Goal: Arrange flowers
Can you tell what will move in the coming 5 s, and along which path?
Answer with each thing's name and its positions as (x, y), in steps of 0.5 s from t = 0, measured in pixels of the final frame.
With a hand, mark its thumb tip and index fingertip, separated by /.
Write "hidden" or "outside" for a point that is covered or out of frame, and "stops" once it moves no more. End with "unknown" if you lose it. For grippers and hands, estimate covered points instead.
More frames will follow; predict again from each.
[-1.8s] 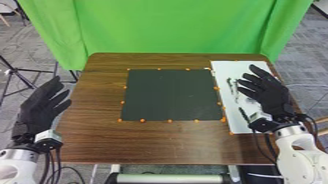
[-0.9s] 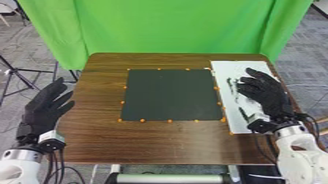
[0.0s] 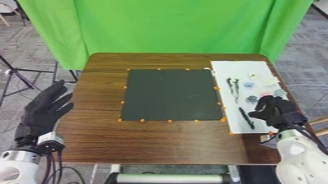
dark green leafy sprig: (247, 118) (247, 118) (247, 118) (248, 118) (248, 114) (225, 102) (192, 100) (157, 100) (151, 106) (146, 109) (143, 108)
left hand: (57, 99)/(64, 80) (58, 99)/(65, 81) (58, 100)/(65, 81) (58, 101)/(65, 83) (51, 99)/(58, 81) (41, 102)/(48, 84) (35, 103)/(42, 84) (31, 103)/(38, 84) (37, 102)/(46, 84) (43, 101)/(53, 83) (50, 100)/(60, 81)
right hand: (249, 114)/(256, 109) (245, 122)/(258, 113) (243, 127)/(255, 118) (244, 127)/(249, 120) (245, 122)/(250, 117) (223, 106)/(230, 102) (190, 103)/(195, 98) (156, 105)/(158, 99) (150, 112)/(152, 105) (144, 115)/(146, 108) (141, 113)/(143, 106)

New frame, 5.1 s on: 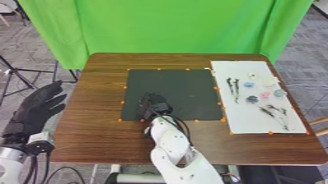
left hand: (51, 100)/(61, 81) (51, 100)/(62, 81) (50, 101)/(61, 82) (51, 102)/(61, 84) (51, 102)/(62, 84) (52, 102)/(62, 84) (52, 102)/(61, 84) (50, 102)/(60, 84) (44, 105)/(52, 87) (40, 106)/(48, 88) (38, 106)/(46, 88)
right hand: (141, 113)/(143, 106) (141, 113)/(142, 104) (139, 113)/(142, 98) (127, 112)/(134, 95) (129, 112)/(136, 93) (134, 112)/(142, 90) (135, 112)/(143, 89) (126, 108)/(134, 94) (201, 91)/(216, 76) (246, 94)/(263, 81) (271, 110)/(288, 100)

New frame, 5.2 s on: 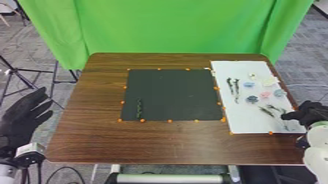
light green three-branched sprig: (275, 116) (277, 116) (278, 116) (278, 116) (281, 115) (283, 112) (240, 107) (197, 103) (171, 101) (168, 103) (165, 104)
left hand: (37, 106)/(45, 87) (38, 106)/(46, 87) (38, 106)/(46, 88) (38, 106)/(46, 88) (38, 107)/(46, 88) (37, 107)/(45, 89) (39, 107)/(47, 89) (40, 107)/(48, 89) (42, 107)/(50, 89) (43, 107)/(52, 89) (45, 106)/(54, 88)
right hand: (281, 117)/(298, 108) (283, 122)/(292, 114) (284, 121)/(293, 114) (284, 119)/(299, 110) (280, 122)/(288, 117) (280, 116)/(287, 111) (238, 113)/(244, 107) (195, 110)/(200, 103) (169, 109)/(173, 102) (167, 110)/(170, 104) (165, 112)/(168, 105)

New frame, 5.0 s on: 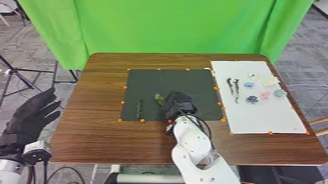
dark green forked sprig: (234, 89) (234, 89) (234, 89) (234, 89) (234, 89) (234, 89) (234, 89) (234, 89) (235, 89) (221, 87) (203, 97)
left hand: (45, 106)/(54, 88) (45, 106)/(54, 88) (45, 106)/(54, 88) (45, 106)/(53, 88) (42, 107)/(50, 89) (40, 108)/(48, 89) stops
right hand: (165, 112)/(168, 105) (166, 112)/(168, 105) (166, 112)/(170, 101) (170, 108)/(179, 91) (207, 88)/(222, 75) (227, 87)/(241, 77) (231, 95)/(239, 87) (230, 97)/(236, 92) (230, 96)/(235, 92) (216, 92)/(222, 87) (199, 105)/(203, 99)

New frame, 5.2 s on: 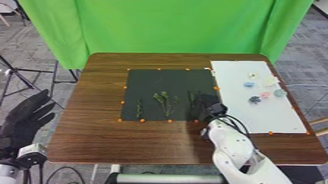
dark green forked sprig: (196, 103) (193, 103) (191, 104) (189, 104) stops
dark blue-grey flower: (255, 100) (255, 100) (255, 100) (255, 100) (255, 100) hidden hidden hidden hidden (124, 107) hidden
left hand: (39, 108)/(48, 90) (39, 108)/(48, 90) (39, 108)/(48, 89) (39, 108)/(48, 89) (39, 108)/(48, 89) (39, 108)/(48, 89) (39, 106)/(47, 88) (39, 103)/(49, 84) (40, 100)/(52, 81) (41, 97)/(54, 77) (44, 96)/(58, 77)
right hand: (192, 111)/(196, 106) (192, 113)/(196, 106) (196, 110)/(203, 100) (203, 103)/(214, 90) (220, 100)/(232, 86) (247, 101)/(256, 91) (241, 102)/(246, 96) (198, 104)/(201, 97) (156, 106)/(156, 98) (122, 108)/(120, 100) (122, 112)/(120, 100)

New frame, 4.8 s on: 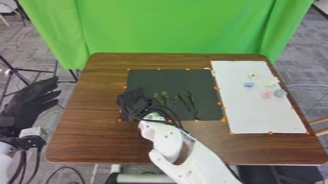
pink flower: (267, 95) (267, 95) (267, 95) (267, 95) hidden hidden hidden hidden (165, 67) hidden hidden
left hand: (44, 96)/(57, 77) (45, 96)/(58, 77) (43, 97)/(56, 78) (38, 101)/(49, 82) (37, 103)/(47, 85) (37, 103)/(47, 85) (37, 104)/(47, 85) (37, 105)/(47, 86) (41, 105)/(51, 87) (46, 102)/(57, 84) (51, 100)/(62, 82)
right hand: (121, 110)/(118, 102) (123, 115)/(121, 99) (126, 109)/(126, 89) (181, 88)/(188, 65) (239, 88)/(246, 70) (259, 97)/(266, 83) (247, 94)/(251, 82) (224, 83)/(225, 73) (162, 71)/(161, 61) (144, 81)/(143, 70) (130, 89)/(129, 78)

